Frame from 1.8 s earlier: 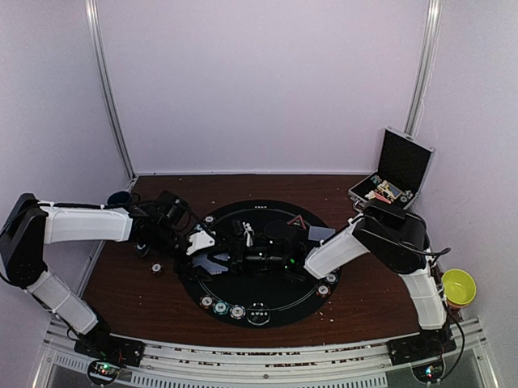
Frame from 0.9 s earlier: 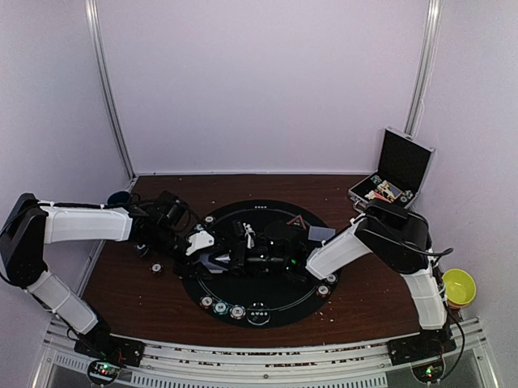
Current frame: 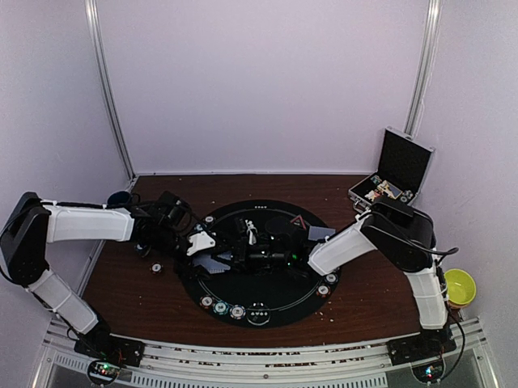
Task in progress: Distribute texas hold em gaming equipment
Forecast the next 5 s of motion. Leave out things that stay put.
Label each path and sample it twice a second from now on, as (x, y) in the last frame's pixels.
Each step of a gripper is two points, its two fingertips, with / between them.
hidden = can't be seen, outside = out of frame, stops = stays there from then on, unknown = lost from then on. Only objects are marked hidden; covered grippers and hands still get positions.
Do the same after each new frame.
blue-backed playing card: (214, 262) (214, 262) (216, 261) (217, 261) (218, 260) (226, 260) (257, 261) (287, 278) (292, 290) (285, 300) (282, 304)
right gripper: (211, 255)/(212, 259) (210, 257)/(211, 260) (213, 257)/(214, 260) (218, 258)/(219, 261) (223, 259)/(224, 262) (235, 261)/(236, 264) (267, 263)/(268, 266) (296, 284)/(296, 286) (300, 296)/(300, 299) (293, 306)/(292, 308) (287, 311)/(286, 315)

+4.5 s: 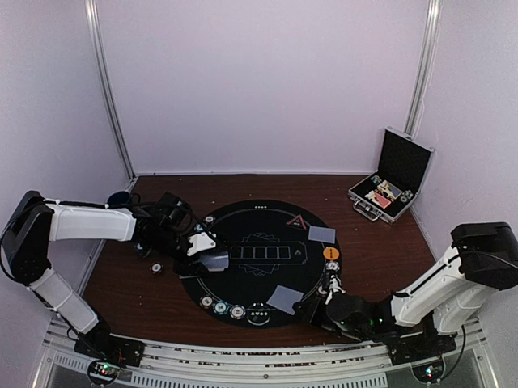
deck of blue-backed cards: (212, 260) (212, 260) (212, 260) (212, 260) (211, 260) (209, 259) (208, 259) (204, 256) (200, 254) (192, 251) (179, 247)
blue-backed playing card: (213, 259) (213, 259) (213, 259) (213, 259) (213, 259) (213, 258) (213, 257) (218, 252) (225, 245) (225, 240) (206, 250)
blue-backed playing card: hidden hidden hidden hidden hidden hidden hidden hidden hidden (193, 249) (180, 245)
left gripper: (208, 272)/(226, 245) (208, 272)/(226, 245) (208, 272)/(226, 245) (208, 272)/(225, 245) (207, 272)/(224, 245) (207, 272)/(223, 244) (206, 272)/(222, 243) (203, 270)/(218, 241) (199, 268)/(215, 239) (191, 265)/(207, 236) (178, 261)/(194, 232)
right gripper: (293, 306)/(292, 307) (288, 311)/(287, 315) (283, 288)/(280, 297) (255, 256)/(252, 267) (227, 248)/(227, 258) (222, 251)/(222, 258) (217, 254)/(217, 258) (224, 249)/(224, 252) (233, 243)/(233, 246) (234, 238)/(234, 240) (215, 248)/(215, 250)

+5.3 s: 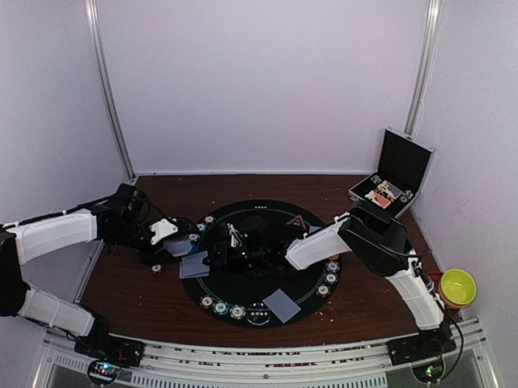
deck of blue-backed cards: (176, 246) (176, 246) (177, 246) (181, 248) (193, 255) (199, 258) (202, 255) stops
blue-backed playing card: (177, 245) (177, 245) (178, 245) (181, 247) (194, 254) (200, 256) (203, 253) (204, 253) (207, 252) (211, 251) (214, 251)
left gripper: (175, 260)/(191, 231) (175, 260)/(191, 231) (175, 261)/(191, 232) (179, 263)/(195, 234) (191, 270)/(207, 241) (197, 273)/(213, 243) (200, 269)/(215, 240) stops
right gripper: (203, 260)/(203, 263) (203, 261)/(203, 266) (209, 253)/(208, 262) (213, 243)/(211, 254) (211, 232)/(210, 242) (218, 242)/(217, 252) (212, 240)/(211, 250) (202, 249)/(202, 253) (206, 250)/(206, 252) (212, 250)/(212, 252) (216, 248)/(216, 251)

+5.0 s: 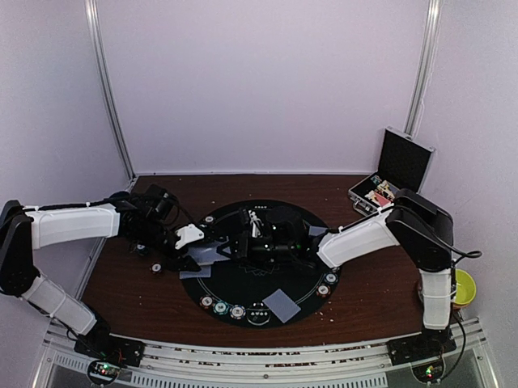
blue-backed playing card: (215, 251) (239, 234) (315, 217) (325, 225) (321, 228) (322, 228) (322, 232) (323, 234) hidden hidden hidden
right gripper: (216, 248)/(216, 251) (242, 231)/(242, 234) (316, 215)/(316, 218) (327, 223)/(327, 226) (323, 227)/(323, 229) (324, 225)/(324, 228) (325, 223)/(327, 228) (325, 219)/(328, 226) (269, 225)/(269, 234) (227, 240)/(227, 247) (215, 247)/(215, 252)

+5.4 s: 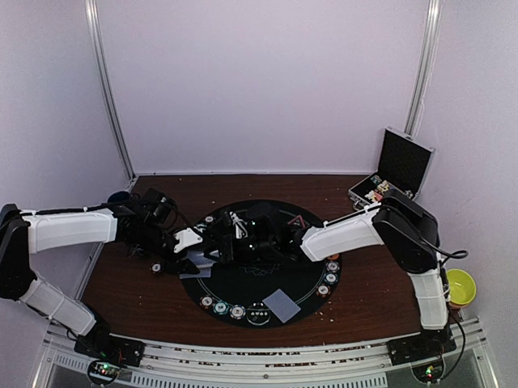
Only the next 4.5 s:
blue-backed playing card: (202, 255) (205, 256) (209, 257) (249, 256) (280, 281) (286, 292) (284, 296) (281, 300) (279, 303) (278, 305)
right gripper: (204, 252)/(204, 255) (210, 251)/(210, 255) (217, 252)/(217, 255) (258, 253)/(258, 255) (288, 281)/(288, 283) (293, 295)/(293, 297) (291, 298)/(291, 301) (287, 304)/(286, 306) (287, 308)/(286, 312) (294, 307)/(293, 315)

